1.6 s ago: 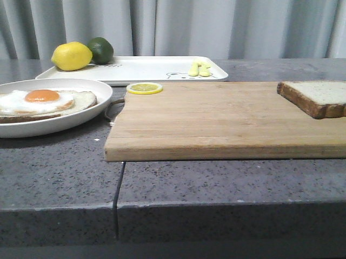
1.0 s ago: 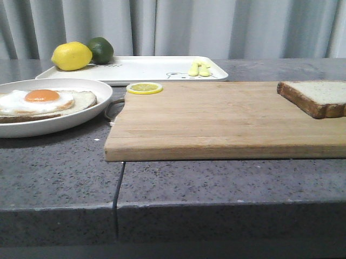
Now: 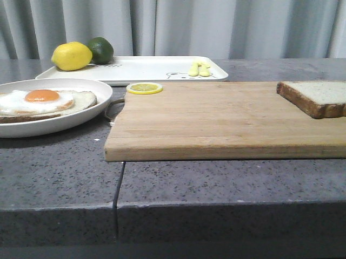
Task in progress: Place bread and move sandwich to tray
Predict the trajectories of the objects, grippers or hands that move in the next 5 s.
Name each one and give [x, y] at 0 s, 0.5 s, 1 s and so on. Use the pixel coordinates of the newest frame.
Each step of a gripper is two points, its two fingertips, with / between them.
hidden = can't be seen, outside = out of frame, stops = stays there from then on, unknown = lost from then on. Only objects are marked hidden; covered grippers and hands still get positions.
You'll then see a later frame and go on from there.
slice of bread: [322, 98] [317, 98] hidden hidden hidden hidden [48, 60] [44, 79] [42, 85] stops
robot's right gripper: outside outside outside outside outside outside [99, 40]/[105, 46] [99, 53]/[104, 58] [91, 75]/[96, 79] [77, 68]/[98, 86] [94, 36]/[118, 57]

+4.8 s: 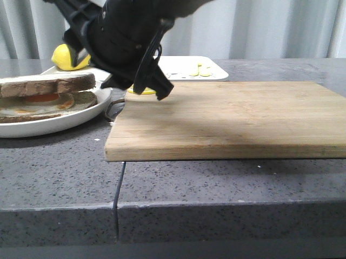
robot's right gripper: [82, 65]/[105, 85] outside outside outside outside outside outside outside stops

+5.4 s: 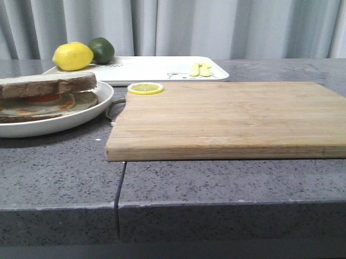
slice of bread: [43, 85] [43, 85] [43, 85] [39, 86] [36, 87] [45, 69] [59, 26] [80, 10] [117, 28] [139, 41] [137, 47]
round white plate: [40, 108] [40, 108] [40, 108] [36, 110] [34, 111] [42, 94] [55, 51] [76, 30] [112, 46] [133, 57] [132, 62]
fried egg: [36, 103] [36, 103] [36, 103] [30, 104] [27, 106] [36, 88] [50, 44] [73, 24] [110, 41] [132, 53] [131, 59]
slice of bread: [42, 108] [42, 108] [42, 108] [38, 110] [35, 111] [43, 94] [56, 50] [77, 29] [113, 45] [134, 57] [134, 63]
robot's left gripper: outside outside outside outside outside outside outside [38, 3]/[39, 2] [98, 25]/[98, 24] [110, 34]/[111, 33] [111, 49]/[112, 49]

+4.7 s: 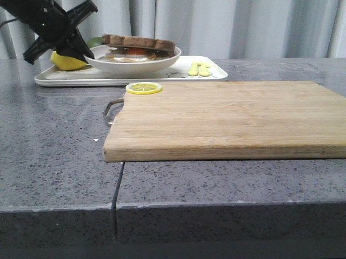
slice of bread: [138, 43] [137, 50] [135, 52] stops
round white plate: [132, 59] [132, 65] stops
fried egg: [131, 55] [131, 61] [130, 64] stops
slice of bread: [134, 59] [134, 65] stops
robot's left gripper: [110, 37]/[110, 36] [112, 48]/[112, 48] [111, 48]/[111, 47] [105, 52]/[116, 41] [84, 23]/[98, 14] outside outside outside outside outside outside

